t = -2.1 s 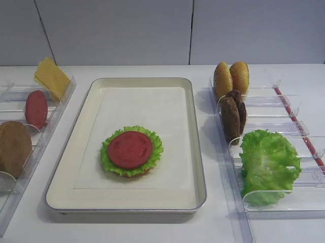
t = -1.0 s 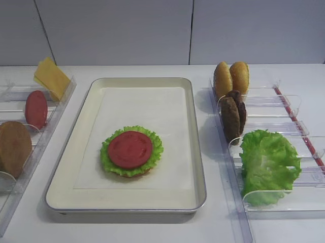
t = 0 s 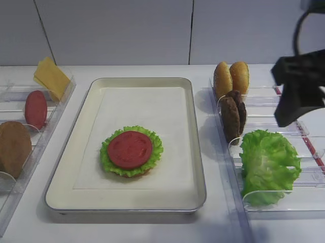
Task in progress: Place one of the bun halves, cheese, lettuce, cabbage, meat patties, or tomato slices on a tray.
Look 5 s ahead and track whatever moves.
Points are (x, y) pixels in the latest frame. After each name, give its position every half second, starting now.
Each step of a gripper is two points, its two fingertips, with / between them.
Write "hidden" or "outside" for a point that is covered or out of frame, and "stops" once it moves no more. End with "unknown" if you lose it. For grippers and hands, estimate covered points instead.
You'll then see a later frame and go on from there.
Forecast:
brown meat patty: (231, 120) (231, 120) (231, 120) (231, 120) (231, 120) (231, 119) (232, 115) (230, 110) (220, 96) (197, 87) (145, 90)
robot's right gripper: (291, 118)/outside (225, 105)/(259, 105) (214, 112)/(245, 111) (213, 120)/(242, 119) (215, 125)/(238, 124) (226, 124)/(235, 124) (228, 119)/(236, 119) (233, 112)/(240, 111) (232, 102)/(239, 102) (201, 88)/(209, 89) (149, 86)/(157, 88)

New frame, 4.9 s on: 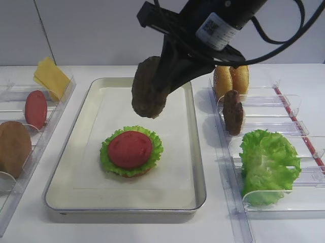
brown meat patty: (150, 87) (119, 104) (118, 119) (117, 128) (118, 131) (120, 139) (122, 141) (124, 141) (126, 141) (127, 142) (128, 143)
robot's right gripper: (156, 84)/(163, 86) (126, 102)/(132, 104) (120, 122)/(126, 124) (125, 127)/(130, 129) (126, 129)/(131, 130) (127, 137)/(133, 139) (130, 140)/(135, 141) (133, 140)/(138, 140) (137, 139)/(142, 140) (140, 138)/(148, 139) (140, 138)/(152, 139)

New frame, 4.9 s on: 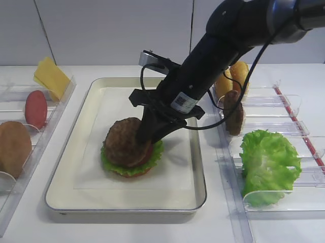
robot's right gripper: (141, 138)/(149, 139) (141, 139)/(159, 139) (149, 114)/(168, 114) (184, 63)/(208, 61) (266, 42)/(298, 36) outside outside stops

